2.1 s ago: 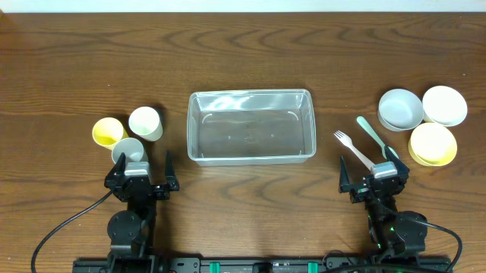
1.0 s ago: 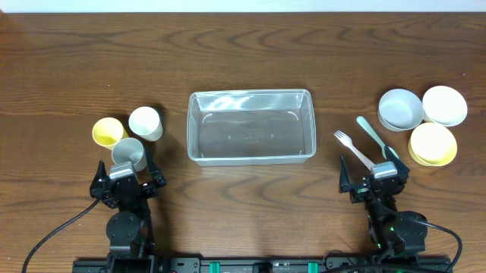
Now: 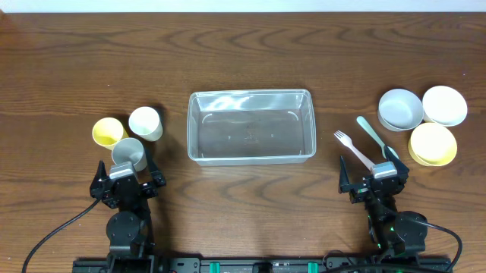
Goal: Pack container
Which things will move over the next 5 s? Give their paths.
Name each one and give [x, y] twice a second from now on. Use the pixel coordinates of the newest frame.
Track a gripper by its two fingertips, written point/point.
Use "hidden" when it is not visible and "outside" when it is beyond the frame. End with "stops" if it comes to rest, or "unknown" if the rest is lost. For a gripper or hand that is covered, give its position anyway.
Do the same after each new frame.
white cup: [146, 124] [146, 124] [146, 124] [146, 124] [146, 124] [148, 126] [150, 128] [152, 129] [151, 128] hidden [211, 119]
robot's left gripper: [104, 162]/[145, 151] [107, 163]/[148, 152] [104, 150]/[150, 140] [125, 118]/[167, 110] [144, 124]/[180, 118] [158, 127]/[171, 125] [161, 127]/[168, 126] [164, 127]/[165, 127] [163, 118]/[164, 118] [215, 108]/[216, 108] [224, 120]/[224, 120]
robot's right gripper: [340, 157]/[383, 148] [340, 157]/[379, 150] [340, 153]/[380, 148] [335, 138]/[374, 138] [332, 141]/[369, 142] [333, 144]/[370, 145] [334, 146]/[369, 147] [334, 147]/[369, 148] [336, 147]/[370, 148] [338, 144]/[373, 145] [338, 147]/[374, 148]

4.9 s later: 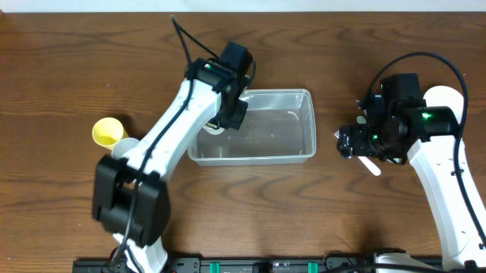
grey cup: [130, 155] [130, 155] hidden hidden [130, 155] [130, 155] [136, 156] [158, 149] [180, 142] [198, 137] [200, 139]
robot's left gripper: [224, 120]/[225, 120] [211, 115]/[222, 118] [198, 109]/[228, 117] [104, 129]/[143, 113] [127, 160]/[158, 146] [140, 157]/[152, 151] [144, 155]/[147, 154] [145, 156]/[146, 156] [179, 119]/[179, 119] [212, 136]/[213, 136] [217, 145]/[217, 145]

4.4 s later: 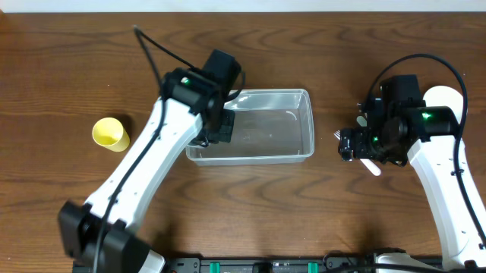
yellow cup: [111, 134] [111, 134] [111, 134] [111, 134] [111, 134] [111, 134] [112, 135] [116, 137] [118, 140] hidden [232, 112]
robot's left gripper: [211, 134]/[211, 134] [217, 143]/[217, 143] [214, 144]/[222, 146] [190, 117]/[222, 123] [96, 115]/[129, 102] [109, 131]/[138, 119] [121, 133]/[134, 127] [127, 132]/[128, 132] [139, 122]/[140, 122] [228, 104]/[229, 104] [243, 115]/[244, 115]

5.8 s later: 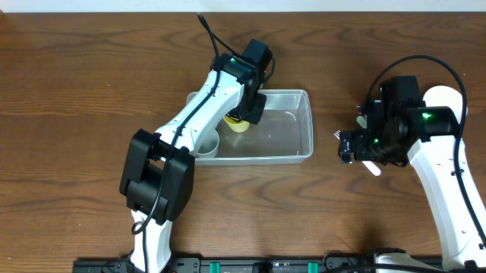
robot's left gripper: [237, 113]/[253, 117] [239, 101]/[258, 107] [268, 115]/[272, 118] [262, 115]/[267, 119] [253, 116]/[258, 119] [249, 116]/[254, 119] [261, 124]/[266, 128] [208, 93]/[227, 100] [127, 91]/[147, 87] [135, 98]/[154, 93] [136, 97]/[154, 92]
robot's right gripper: [340, 153]/[378, 153] [340, 153]/[378, 153] [340, 153]/[379, 153] [340, 153]/[379, 153] [340, 153]/[379, 153] [340, 153]/[379, 153] [340, 153]/[379, 153] [341, 152]/[381, 153] [389, 89]/[436, 94] [376, 106]/[412, 110] [374, 114]/[393, 115]

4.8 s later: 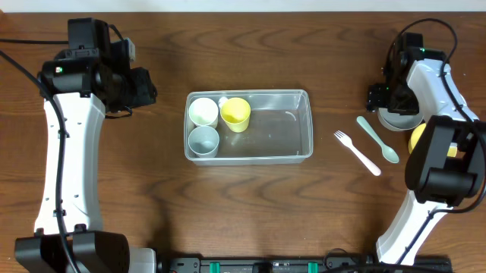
grey bowl: [400, 110] [398, 107] [395, 105] [382, 80] [344, 94] [305, 108] [284, 118] [276, 124] stops
yellow bowl: [433, 144] [438, 150] [442, 155] [447, 163] stops
robot's right gripper: [373, 111]/[399, 113] [381, 114]/[384, 115] [380, 115]/[380, 115] [349, 77]/[349, 77] [283, 106]/[283, 106] [272, 121]/[272, 121] [268, 124]/[274, 120] [279, 115]/[293, 110] [434, 98]/[461, 116] [431, 141]/[453, 162] [421, 146]/[441, 165]

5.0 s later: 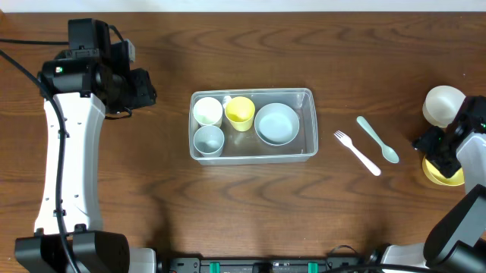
yellow bowl: [447, 163] [446, 163] [444, 164] [437, 167] [390, 127] [332, 82] hidden hidden [277, 124] stops
robot's right gripper: [421, 146]/[441, 165] [415, 149]/[434, 166] [420, 155]/[427, 161] [424, 157]/[424, 157] [391, 104]/[391, 104] [281, 108]/[281, 108] [268, 124]/[268, 124] [266, 126]/[275, 118] [356, 61]/[390, 58] [416, 86]/[447, 92] [415, 105]/[438, 111]

